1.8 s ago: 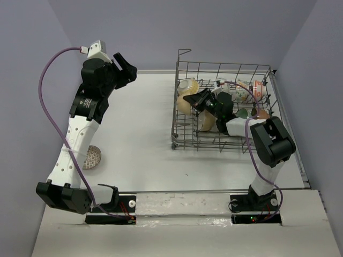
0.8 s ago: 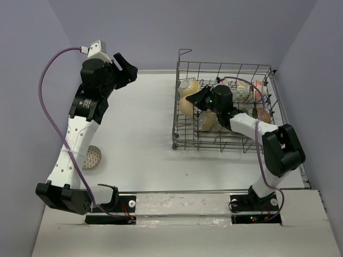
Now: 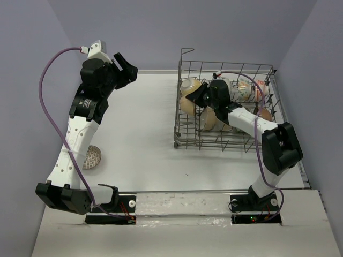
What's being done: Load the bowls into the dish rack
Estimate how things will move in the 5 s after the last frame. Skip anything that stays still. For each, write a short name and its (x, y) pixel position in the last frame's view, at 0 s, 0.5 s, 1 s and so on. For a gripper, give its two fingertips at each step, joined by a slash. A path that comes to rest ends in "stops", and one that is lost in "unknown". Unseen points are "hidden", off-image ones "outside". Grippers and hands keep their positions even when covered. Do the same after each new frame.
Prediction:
robot's left gripper: (123, 74)/(136, 68) (123, 74)/(136, 68) (123, 74)/(136, 68) (130, 75)/(143, 70) (152, 80)/(166, 76) (170, 76)/(183, 74) (181, 82)/(185, 81) stops

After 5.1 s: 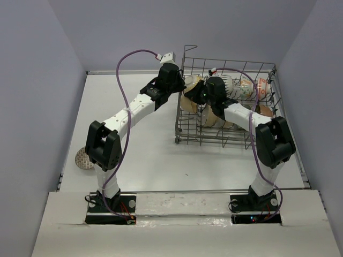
robot's left gripper: (182, 82)/(182, 82) (182, 84)/(182, 84) (182, 85)/(182, 85) (181, 87)/(181, 87) (181, 88)/(181, 88) (169, 82)/(181, 80) (100, 66)/(119, 56) (75, 93)/(94, 81) (80, 112)/(98, 101) (75, 124)/(90, 112) (73, 141)/(83, 128)
robot's right gripper: (188, 95)/(189, 95) (191, 93)/(193, 94) (199, 89)/(202, 91) (213, 106)/(217, 107) (212, 100)/(218, 101) (211, 79)/(218, 80) (168, 89)/(177, 86) (121, 138)/(132, 130) (104, 143)/(114, 136) (115, 153)/(125, 146) (129, 128)/(141, 124)

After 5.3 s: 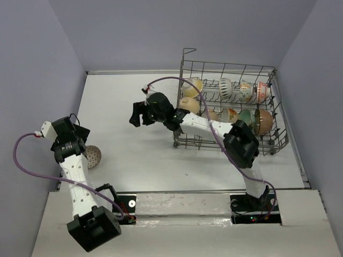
brown lattice-patterned bowl: (88, 157) (88, 157) (88, 157) (88, 157) (97, 148) (107, 137) (115, 129) (117, 130) (117, 132) (116, 138) (116, 139)
robot's left gripper: (76, 148)/(83, 133) (82, 158)/(86, 143) (83, 158)/(86, 144) (84, 156)/(87, 144) (90, 146)/(92, 140) (107, 130)/(108, 127) (122, 124)/(123, 122) (121, 122)/(123, 119) (108, 108)/(113, 101) (98, 135)/(103, 126) (101, 141)/(105, 132)
robot's right gripper: (129, 121)/(141, 118) (131, 120)/(142, 117) (132, 119)/(143, 116) (133, 120)/(144, 116) (133, 120)/(144, 116) (136, 118)/(148, 114) (137, 115)/(149, 112) (138, 116)/(150, 112) (137, 118)/(148, 114) (123, 130)/(134, 124) (122, 139)/(132, 132)

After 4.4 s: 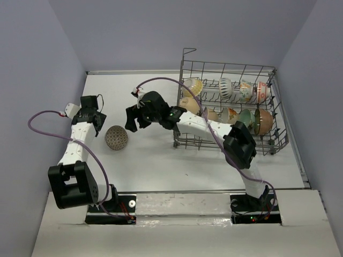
brown lattice-patterned bowl: (116, 138) (116, 138) (115, 138) (116, 136) (125, 141) (125, 141) hidden (125, 141) (126, 141) (128, 139) (130, 137)
robot's left gripper: (96, 130)/(101, 121) (101, 140)/(106, 131) (101, 140)/(105, 131) (104, 136)/(107, 127) (107, 138)/(111, 130) (109, 138)/(114, 130) (93, 117)/(97, 108) (72, 108)/(77, 97) (71, 109)/(76, 98) (74, 110)/(79, 99) (76, 108)/(80, 97)
robot's right gripper: (126, 127)/(136, 121) (121, 138)/(131, 131) (122, 139)/(132, 132) (123, 139)/(133, 132) (124, 137)/(134, 130) (128, 123)/(140, 114) (116, 148)/(124, 136) (117, 155)/(123, 144) (117, 155)/(123, 147) (120, 150)/(123, 146) (122, 146)/(122, 146)

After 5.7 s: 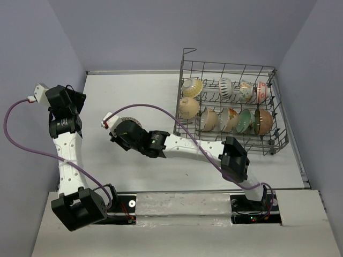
brown lattice-patterned bowl: (129, 128) (134, 125) (187, 87) (209, 81) (200, 101) (192, 113) (190, 122) (189, 125) stops
robot's left gripper: (75, 104)/(80, 93) (77, 102)/(81, 92) (89, 96)/(95, 85) (102, 89)/(109, 79) (109, 87)/(116, 79) (116, 86)/(125, 79) (119, 86)/(128, 78) stops
robot's right gripper: (118, 137)/(118, 137) (123, 133)/(123, 133) (181, 71)/(181, 71) (207, 80)/(207, 80) (194, 98)/(194, 98) (190, 108)/(190, 108) (188, 112)/(188, 112) (186, 117)/(186, 117) (187, 120)/(187, 120) (189, 119)/(189, 119) (192, 118)/(193, 119)

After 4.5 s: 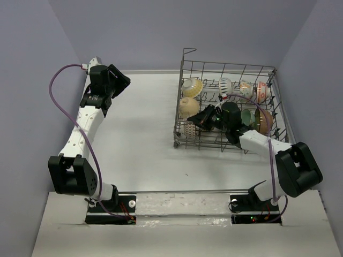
robot's left gripper: (120, 86)/(129, 79) (120, 86)/(129, 79) (120, 86)/(129, 79) (121, 86)/(129, 79) (122, 86)/(131, 79) (123, 86)/(131, 79) (123, 86)/(131, 79) (123, 87)/(131, 79) (123, 86)/(132, 79) (140, 85)/(155, 80) (140, 81)/(158, 78)
robot's right gripper: (189, 119)/(189, 119) (192, 118)/(193, 119) (193, 118)/(195, 119) (194, 117)/(196, 118) (196, 115)/(199, 116) (198, 113)/(202, 115) (199, 120)/(203, 121) (199, 117)/(204, 118) (196, 100)/(207, 102) (209, 85)/(227, 86) (216, 89)/(234, 90)

